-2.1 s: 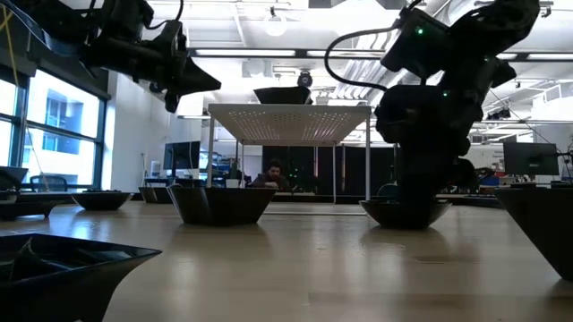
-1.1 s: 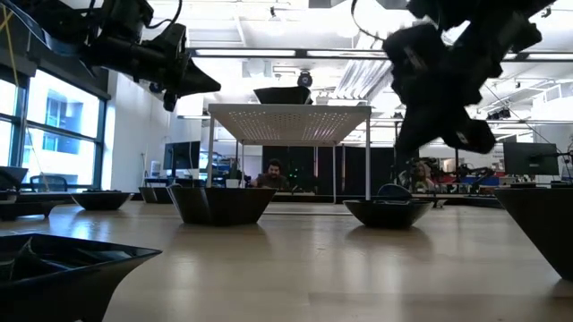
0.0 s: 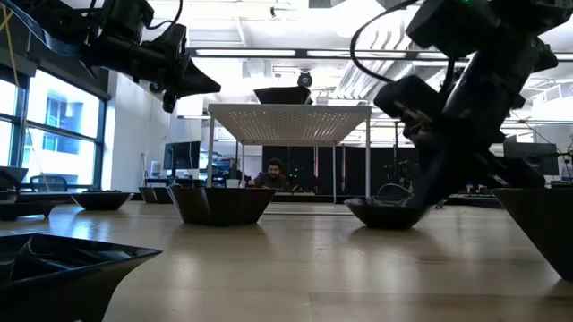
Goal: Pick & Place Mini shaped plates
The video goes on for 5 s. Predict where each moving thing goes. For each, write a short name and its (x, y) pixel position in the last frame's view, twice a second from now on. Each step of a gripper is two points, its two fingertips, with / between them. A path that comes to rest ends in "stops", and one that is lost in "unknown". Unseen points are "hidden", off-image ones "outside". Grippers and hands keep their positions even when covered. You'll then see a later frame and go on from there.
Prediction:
shallow black plate: (386, 213) (364, 117) (343, 21) (306, 72) hidden hidden hidden hidden hidden hidden hidden
robot's left gripper: (220, 88)/(220, 88) (220, 87)/(220, 87) (220, 89)/(220, 89) (220, 89)/(220, 89) (217, 98)/(217, 98) (217, 98)/(217, 98) (217, 98)/(217, 98) (216, 101)/(216, 101) (215, 103)/(215, 103) (214, 104)/(214, 104) (202, 109)/(202, 109)
robot's right gripper: (416, 208)/(417, 209) (406, 108)/(407, 109) (352, 33)/(352, 34) (308, 85)/(308, 85) (290, 102)/(290, 103) (287, 107)/(287, 107) (297, 88)/(297, 91) (330, 105)/(330, 105) (309, 114)/(309, 114) (312, 95)/(312, 95) (341, 77)/(341, 77)

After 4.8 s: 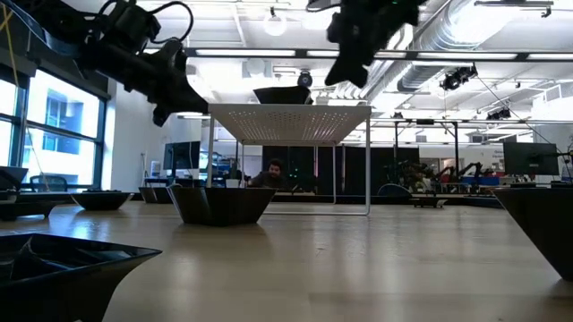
flat black mini plate: (24, 209) (24, 209) (24, 209) (24, 209) (23, 209) (20, 209) (18, 208) (13, 205) (17, 179) (102, 111) (194, 65)
robot's left gripper: (211, 109)/(211, 109) (163, 117)/(163, 117) (112, 146)/(106, 139) (66, 187)/(58, 181) (58, 199)/(50, 194) (50, 202)/(43, 198) (59, 206)/(47, 202) (48, 203)/(47, 203) (49, 179)/(49, 179) (129, 113)/(129, 113) (198, 61)/(198, 61)
robot's right gripper: (326, 82)/(326, 82) (357, 69)/(357, 69) stops

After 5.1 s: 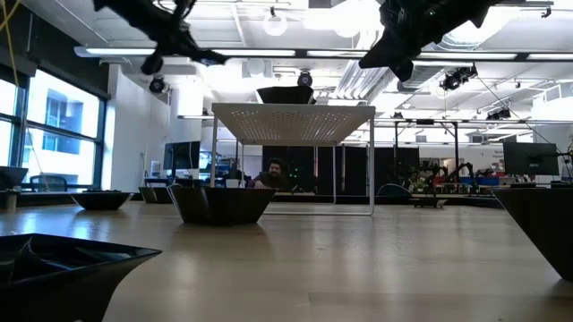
flat black mini plate: (212, 58) (260, 81) (261, 98) hidden hidden hidden hidden hidden hidden hidden hidden
robot's left gripper: (207, 60)/(207, 60) (252, 85)/(252, 85) (270, 112)/(270, 112) (275, 115)/(275, 115) (277, 123)/(277, 123) (276, 125)/(279, 122) (277, 108)/(280, 104) (279, 92)/(279, 92) (283, 84)/(283, 84) (290, 80)/(290, 80) (310, 60)/(310, 60)
robot's right gripper: (359, 65)/(359, 65) (359, 65)/(359, 65) (358, 64)/(358, 64) (358, 64)/(358, 64) (357, 63)/(357, 63) (357, 63)/(357, 63) (356, 61)/(356, 61) (356, 66)/(356, 66) (350, 55)/(350, 56) (349, 54)/(350, 54) (344, 43)/(344, 43)

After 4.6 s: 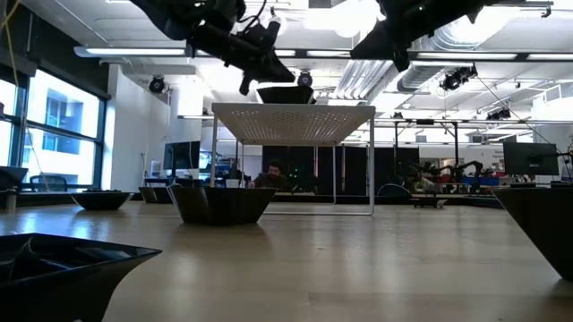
deep black shaped plate: (569, 233) (569, 233) (569, 233) (569, 233) (569, 233) (569, 233) (558, 231) (540, 205) (502, 129) (439, 23) (365, 2)
robot's left gripper: (295, 80)/(295, 80) (307, 59)/(307, 59) (262, 46)/(262, 46) (238, 61)/(238, 61) (237, 65)/(237, 65) (237, 65)/(237, 65) (234, 71)/(234, 71) (234, 71)/(234, 71) (235, 71)/(235, 71) (235, 69)/(235, 69) (235, 60)/(235, 60)
robot's right gripper: (349, 54)/(349, 55) (343, 40)/(343, 40) (362, 30)/(363, 30) (433, 23)/(429, 36) (531, 58)/(510, 87) outside/(542, 197) (558, 192)/(556, 193) (542, 164)/(541, 165) (498, 86)/(498, 86) (441, 28)/(441, 29) (389, 1)/(389, 2)

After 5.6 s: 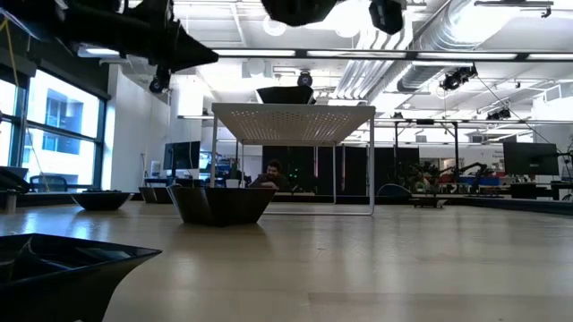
deep black shaped plate: (298, 5) (281, 62) (288, 79) (287, 90) stops
robot's left gripper: (218, 57)/(218, 57) (215, 63)/(215, 63) (215, 64)/(215, 64) (215, 64)/(215, 64) (215, 63)/(215, 63) (215, 64)/(215, 63) (215, 66)/(215, 66) (214, 67)/(214, 67) (213, 69)/(213, 69) stops
robot's right gripper: (323, 1)/(323, 1) (302, 57)/(303, 58) (305, 66)/(305, 67) (296, 75)/(296, 76) (297, 62)/(299, 71) (302, 9)/(302, 10) (355, 23)/(355, 23) (407, 115)/(410, 117) (422, 165)/(436, 168) (428, 193)/(446, 196) (435, 206)/(442, 209)

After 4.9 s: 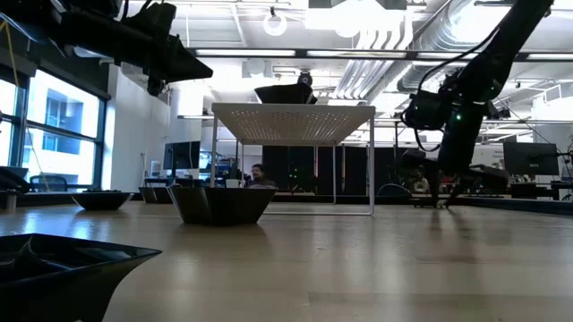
small black mini plate: (429, 203) (418, 177) (404, 118) (338, 93) (337, 202) stops
robot's right gripper: (434, 206)/(445, 209) (434, 192)/(435, 193) (409, 119)/(411, 119) (344, 84)/(346, 85) (369, 84)/(369, 84) (395, 128)/(395, 128) (389, 168)/(389, 168) (362, 180)/(367, 186) (350, 192)/(356, 197) (350, 196)/(355, 200) (344, 193)/(345, 193)

